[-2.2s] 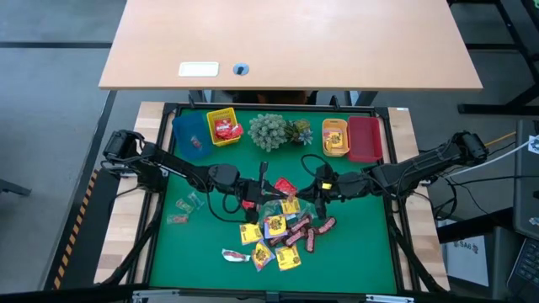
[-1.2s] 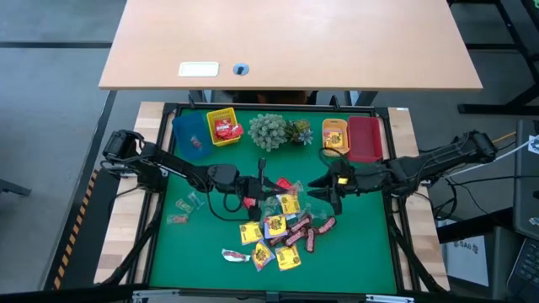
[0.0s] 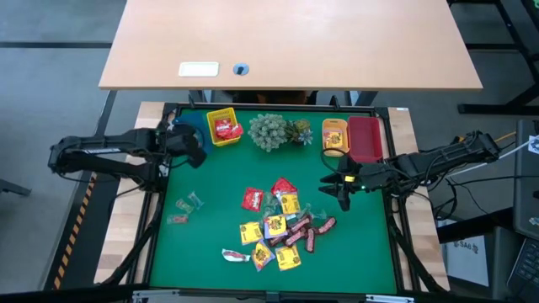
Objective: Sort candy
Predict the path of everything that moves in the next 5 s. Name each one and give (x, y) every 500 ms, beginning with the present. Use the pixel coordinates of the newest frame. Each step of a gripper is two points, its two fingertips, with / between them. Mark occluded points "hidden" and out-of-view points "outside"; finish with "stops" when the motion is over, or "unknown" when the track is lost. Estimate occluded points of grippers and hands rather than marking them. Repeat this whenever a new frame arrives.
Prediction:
robot's left gripper: (193, 138)/(193, 138) (187, 132)/(192, 135) (194, 165)/(201, 168) (192, 183)/(200, 184) (189, 199)/(197, 199) (192, 198)/(201, 198) (193, 199)/(201, 200) (195, 202)/(198, 202) (207, 200)/(208, 200) (215, 192)/(215, 192) (217, 166)/(217, 166)

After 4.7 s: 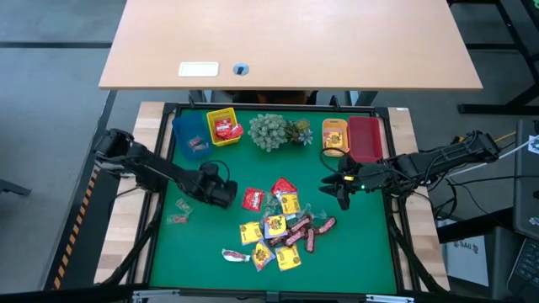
yellow candy packet: (289, 204) (289, 204) (289, 204) (289, 204) (289, 204) (289, 204) (290, 206) (293, 211) (293, 211) (294, 211) (305, 199)
robot's left gripper: (217, 184)/(217, 184) (210, 151)/(210, 151) (198, 138)/(198, 138) (194, 135)/(200, 137) (198, 134)/(204, 136) stops
robot's right gripper: (319, 189)/(321, 182) (319, 189)/(322, 182) (319, 191)/(322, 184) (305, 198)/(307, 189) (287, 200)/(288, 192) (284, 197)/(284, 190) (283, 201)/(283, 194) (286, 207)/(285, 201) (288, 207)/(288, 203) (289, 204)/(289, 204) (300, 197)/(300, 197)

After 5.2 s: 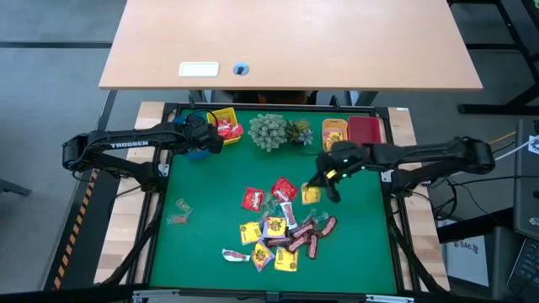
yellow candy packet: (311, 194) (329, 141) (335, 138) stops
robot's left gripper: (202, 135)/(207, 136) (202, 135)/(207, 136) (202, 135)/(208, 136) (210, 149)/(215, 152) (211, 192)/(214, 196) (204, 207)/(209, 213) (234, 244)/(234, 253) (234, 253)/(234, 263) (233, 252)/(231, 263) (234, 252)/(232, 261) (241, 252)/(240, 257)
robot's right gripper: (307, 185)/(307, 185) (334, 130)/(334, 130) (344, 116)/(344, 116) (338, 121)/(344, 117) (337, 122)/(345, 117) (337, 122)/(345, 117) (337, 123)/(346, 118) (338, 124)/(346, 118) (338, 124)/(346, 118) (337, 124)/(346, 118) (323, 137)/(329, 132)

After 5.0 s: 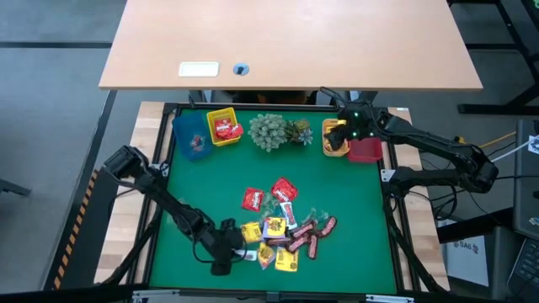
white and red candy bar: (243, 254) (269, 227) (282, 196) (284, 191) (284, 190) (285, 190) (285, 190) (285, 190) (285, 190) (285, 189) (289, 184)
yellow and purple candy packet: (266, 255) (277, 251) (272, 260) stops
robot's left gripper: (241, 252)/(240, 257) (269, 227)/(270, 231) (278, 198)/(280, 201) (280, 196)/(281, 199) (281, 196)/(282, 199) (282, 196)/(283, 199) (282, 196)/(283, 199) (282, 196)/(283, 199) (282, 197)/(283, 201) (282, 194)/(283, 197) (282, 192)/(284, 199)
robot's right gripper: (323, 137)/(329, 132) (316, 162)/(317, 159) (300, 185)/(302, 180) (289, 192)/(291, 186) (286, 196)/(288, 190) stops

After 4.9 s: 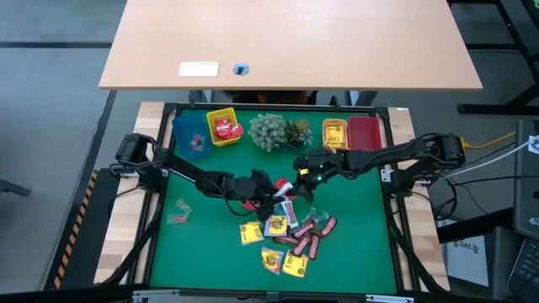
white and red candy bar: (285, 189) (307, 161) (328, 155) (349, 149) (366, 145) stops
robot's right gripper: (286, 195)/(286, 194) (311, 162)/(312, 160) (358, 131)/(361, 129) (375, 126)/(379, 125) (372, 128)/(385, 123) (345, 169)/(349, 167) (341, 212)/(342, 202) (341, 223)/(343, 210) (335, 228)/(335, 215) (330, 232)/(329, 219) (330, 233)/(327, 220)

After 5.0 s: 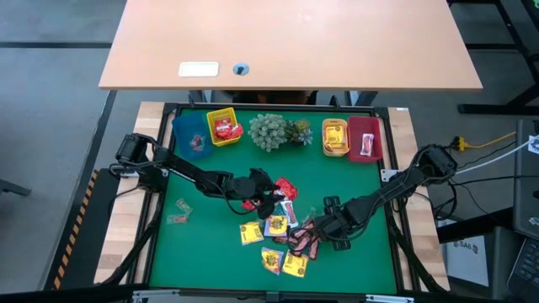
brown chocolate bar: hidden hidden hidden hidden (348, 153) (357, 140) hidden hidden hidden hidden hidden
robot's right gripper: (330, 233)/(327, 220) (330, 232)/(329, 224) (336, 226)/(335, 221) (345, 194)/(345, 189) (363, 148)/(366, 144) (372, 129)/(376, 127) (366, 134)/(375, 130) (347, 158)/(351, 157) (332, 191)/(335, 186) (326, 205)/(329, 199) (324, 214)/(326, 207)

